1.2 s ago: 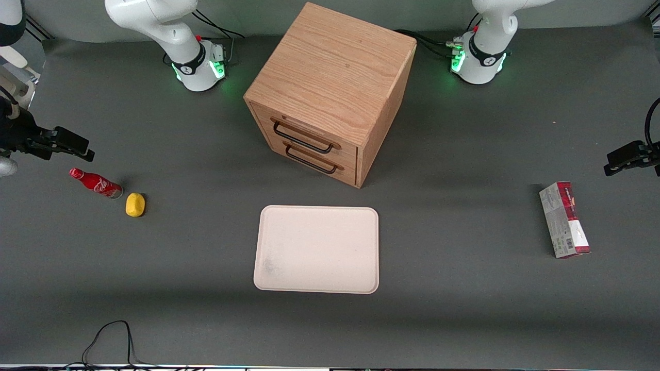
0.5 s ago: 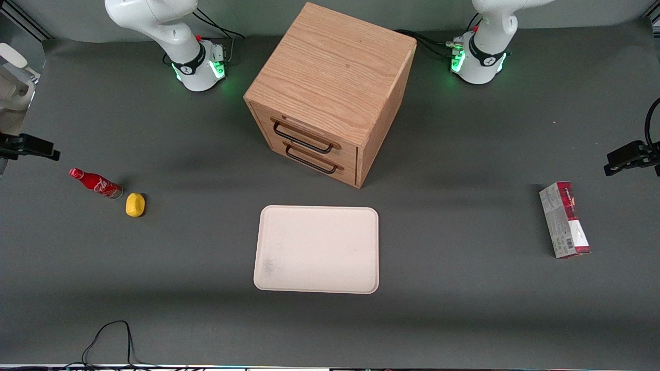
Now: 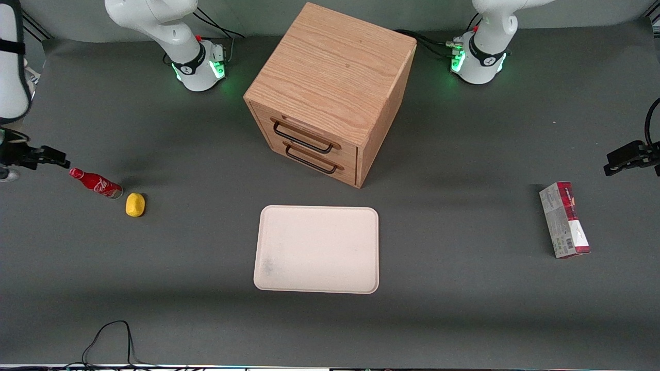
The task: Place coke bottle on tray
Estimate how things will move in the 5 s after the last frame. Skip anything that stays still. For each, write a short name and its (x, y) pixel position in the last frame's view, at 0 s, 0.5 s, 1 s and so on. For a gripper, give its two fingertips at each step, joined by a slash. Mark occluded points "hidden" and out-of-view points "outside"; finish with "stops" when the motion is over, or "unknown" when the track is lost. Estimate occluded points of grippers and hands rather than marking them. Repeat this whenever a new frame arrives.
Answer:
red coke bottle: (99, 184) (99, 184) (99, 184) (99, 186) (111, 194) (145, 210) (222, 242) (252, 264) (269, 276) stops
gripper: (38, 167)/(68, 166) (63, 172)/(90, 170) (78, 179)/(96, 176) (80, 181)/(91, 179) (73, 190)/(86, 188) (124, 205)/(140, 201) (214, 238)/(228, 235) (254, 266)/(266, 264) (249, 271)/(276, 267) (223, 261)/(258, 259) (121, 202)/(158, 205)

